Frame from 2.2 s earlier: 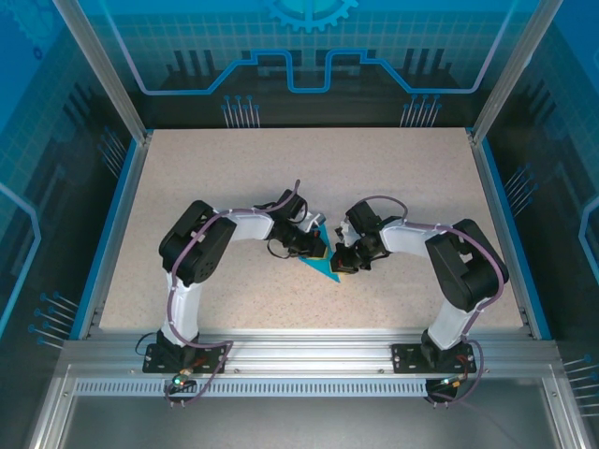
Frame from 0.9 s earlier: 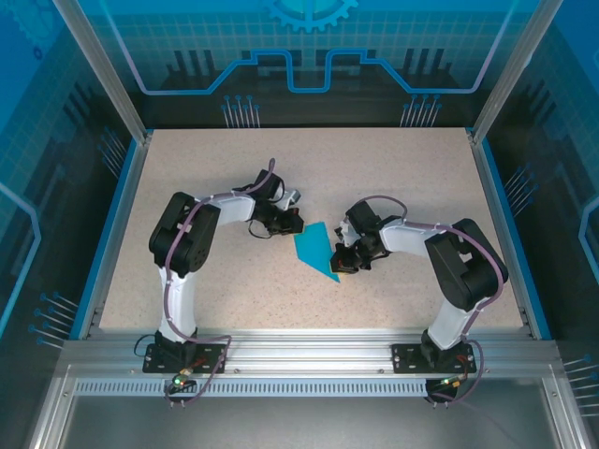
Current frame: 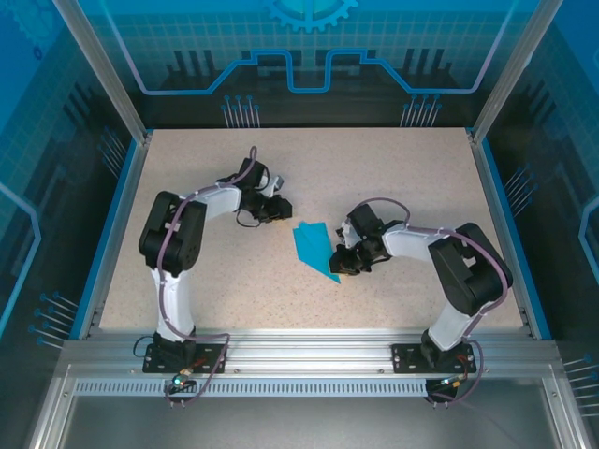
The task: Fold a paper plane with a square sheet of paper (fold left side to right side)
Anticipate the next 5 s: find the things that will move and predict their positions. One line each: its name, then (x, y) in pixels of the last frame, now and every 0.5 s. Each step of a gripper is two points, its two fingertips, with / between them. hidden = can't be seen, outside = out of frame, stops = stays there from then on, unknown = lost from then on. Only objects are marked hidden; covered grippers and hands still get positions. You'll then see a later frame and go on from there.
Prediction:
blue folded paper: (316, 249) (318, 249) (318, 249) (319, 249) (320, 248) (320, 233) (320, 191) (326, 196) (331, 203) (336, 210) (343, 230)
robot's left gripper: (285, 217)/(291, 216) (283, 231)/(293, 226) (298, 244)/(307, 238) (308, 242)/(315, 238) (318, 232)/(321, 230) (320, 217)/(320, 217) (314, 174)/(314, 174) (318, 178)/(318, 178) (319, 183)/(319, 182) (284, 180)/(298, 178) (241, 175)/(264, 173)
robot's right gripper: (331, 271)/(334, 272) (325, 244)/(342, 245) (326, 243)/(342, 244) (329, 241)/(346, 242) (336, 242)/(359, 246) (340, 237)/(357, 245) (333, 237)/(341, 240) (327, 213)/(331, 214) (329, 209)/(330, 209) (335, 212)/(337, 211) (356, 233)/(358, 231)

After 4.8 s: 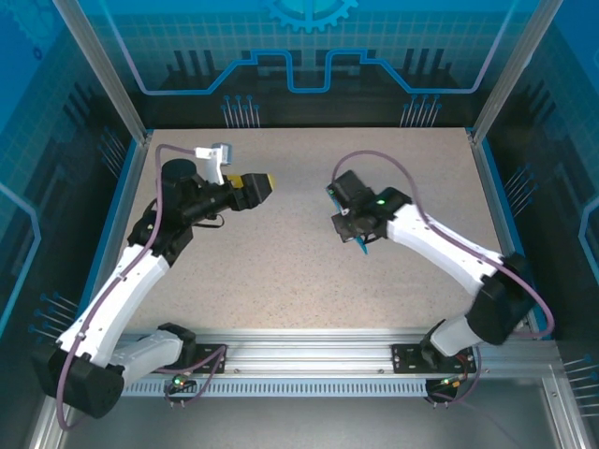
blue folded paper: (347, 218) (339, 243) (340, 250) (341, 254) (341, 254) (336, 255) (328, 256) (329, 258) (328, 260) (327, 262) (325, 258)
robot's left gripper: (250, 178)/(272, 178) (238, 175)/(262, 173) (244, 185)/(268, 178) (276, 217)/(292, 207) (314, 238)/(324, 231) (323, 235)/(323, 235) (317, 235)/(317, 235) (317, 236)/(317, 236) (317, 238)/(317, 238) (304, 233)/(315, 235) (311, 253)/(326, 266)
robot's right gripper: (348, 224)/(351, 223) (347, 246)/(349, 243) (329, 277)/(344, 254) (333, 253)/(362, 241) (345, 236)/(371, 237) (350, 231)/(372, 232) (343, 232)/(355, 231) (335, 238)/(340, 237) (338, 238)/(340, 238) (340, 242)/(340, 242) (335, 230)/(335, 230)

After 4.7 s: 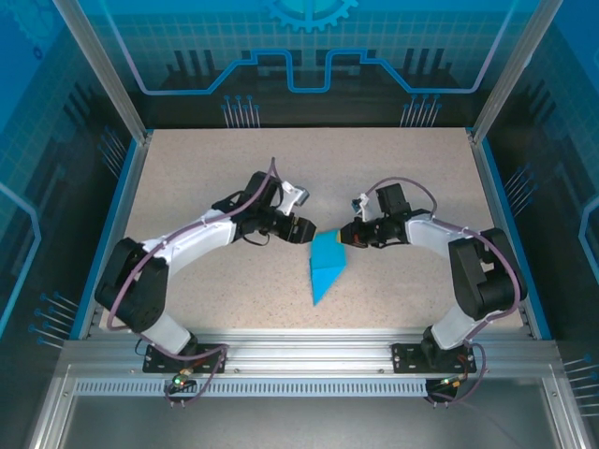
blue folded paper: (327, 263) (324, 254) (321, 247) (322, 248) (324, 249) (328, 249) (330, 246) (330, 242) (329, 238) stops
robot's left gripper: (301, 228)/(315, 234) (313, 262)/(328, 277) (315, 266)/(329, 282) (315, 265)/(323, 275) (318, 269)/(319, 270) (321, 269)/(322, 270) (326, 265)/(327, 265) (328, 258)/(328, 258) (324, 254)/(324, 254) (324, 251)/(324, 251) (324, 248)/(324, 248)
robot's right gripper: (338, 240)/(338, 240) (334, 228)/(334, 228) (334, 229)/(334, 229) (334, 230)/(334, 230) (335, 232)/(335, 232) (346, 217)/(360, 222) (359, 241)/(376, 246) (348, 241)/(360, 246) (337, 239)/(345, 243) (330, 233)/(338, 238) (328, 231)/(336, 236)

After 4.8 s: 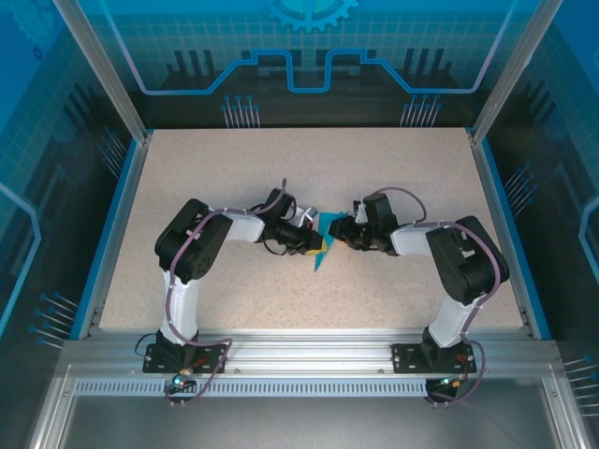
robot's left gripper: (325, 250)/(325, 250) (324, 248)/(325, 247) (318, 248)/(324, 244) (314, 235)/(320, 230) (317, 233)/(323, 229) (322, 234)/(324, 232) (321, 235)/(321, 235) (320, 232)/(320, 232) stops
robot's right gripper: (329, 231)/(337, 236) (328, 231)/(336, 236) (328, 231)/(336, 237) (328, 231)/(336, 237) (328, 231)/(336, 237) (328, 231)/(335, 237) (328, 231)/(336, 237) (328, 231)/(336, 237) (328, 231)/(335, 237) (328, 231)/(336, 237) (327, 211)/(332, 213)

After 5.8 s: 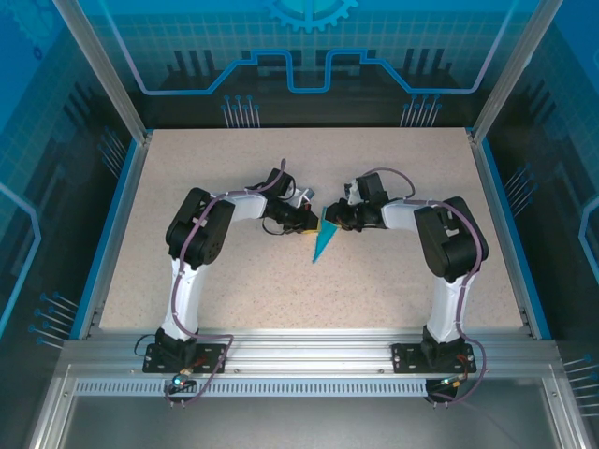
robot's left gripper: (318, 230)/(318, 230) (318, 230)/(319, 229) (311, 218)/(315, 217) (324, 241)/(327, 239) (321, 245)/(324, 244) (319, 246)/(322, 245) (318, 249)/(319, 248) stops
robot's right gripper: (325, 218)/(329, 221) (326, 220)/(330, 223) (326, 221)/(330, 223) (326, 221)/(330, 223) (326, 221)/(330, 223) (326, 221)/(330, 223) (326, 221)/(330, 223) (330, 217)/(333, 218) (323, 238)/(324, 238) stops

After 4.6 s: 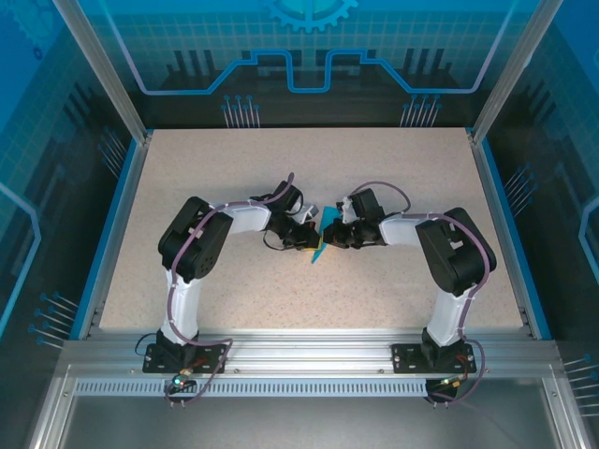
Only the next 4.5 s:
robot's right gripper: (323, 239)/(324, 240) (324, 239)/(325, 239) (325, 237)/(327, 238) (332, 229)/(334, 230) (338, 222)/(340, 223) (345, 215)/(347, 216) (349, 209)/(350, 210) (361, 197)/(363, 199) (328, 225)/(329, 226) (325, 232)/(327, 233)

